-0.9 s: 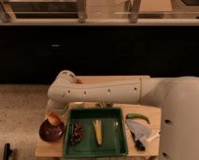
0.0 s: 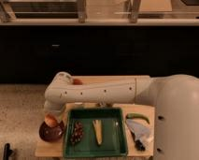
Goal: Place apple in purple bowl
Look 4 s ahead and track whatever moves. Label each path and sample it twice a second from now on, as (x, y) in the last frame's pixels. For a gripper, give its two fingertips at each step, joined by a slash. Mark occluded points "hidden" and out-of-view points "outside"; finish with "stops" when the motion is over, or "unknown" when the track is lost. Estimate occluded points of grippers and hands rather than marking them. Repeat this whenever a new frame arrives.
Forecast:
red-yellow apple: (51, 121) (50, 121) (49, 122) (48, 122) (48, 122) (47, 123) (48, 124) (49, 126) (50, 129)
robot's right gripper: (51, 118)/(49, 117) (49, 118)/(48, 117) (49, 119)/(47, 118) (48, 119)/(46, 118) (48, 119)/(46, 119) (46, 121)/(45, 120) (50, 122)/(42, 121) (58, 123)/(35, 121) (60, 123)/(35, 121)

